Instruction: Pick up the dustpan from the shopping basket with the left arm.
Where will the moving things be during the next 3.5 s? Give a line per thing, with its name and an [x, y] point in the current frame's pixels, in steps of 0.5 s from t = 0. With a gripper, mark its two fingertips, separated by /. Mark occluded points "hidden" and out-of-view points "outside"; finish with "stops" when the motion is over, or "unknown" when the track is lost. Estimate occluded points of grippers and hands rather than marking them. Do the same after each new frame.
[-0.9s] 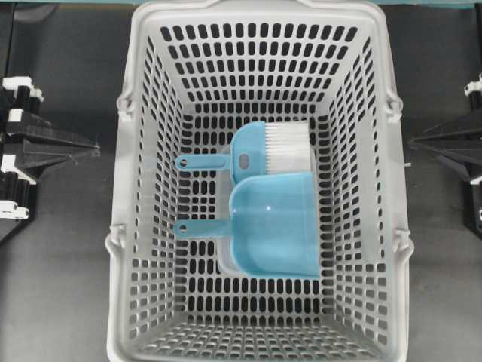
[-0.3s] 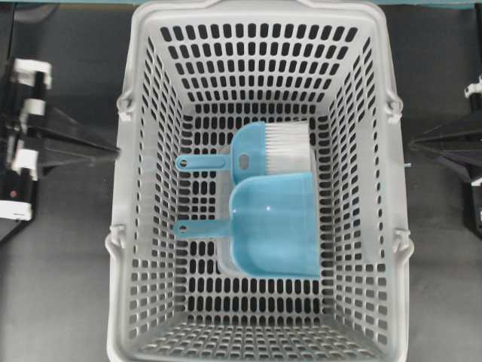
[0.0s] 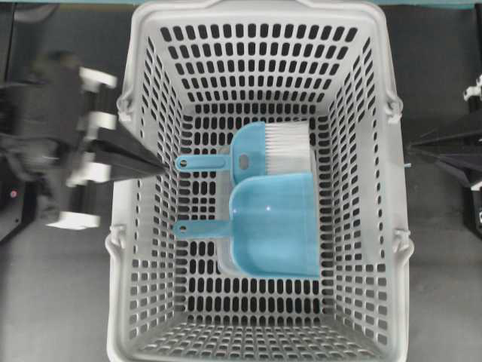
blue dustpan: [262, 225] [262, 225] [262, 226] [263, 227] [266, 223] [281, 193] [286, 182] [281, 188]
robot's left gripper: [167, 167]/[166, 173] [216, 166]/[210, 227] [219, 198]/[216, 252] [218, 210]/[218, 248] [226, 219]/[226, 239] [232, 196]/[232, 220] [232, 175]/[233, 200] [233, 180]/[233, 205]
robot's right gripper: [426, 159]/[425, 141] [431, 186]/[426, 121] [435, 185]/[429, 120] [434, 186]/[429, 121] [433, 187]/[427, 124] [435, 188]/[429, 124] [439, 187]/[433, 123] [441, 186]/[434, 123]

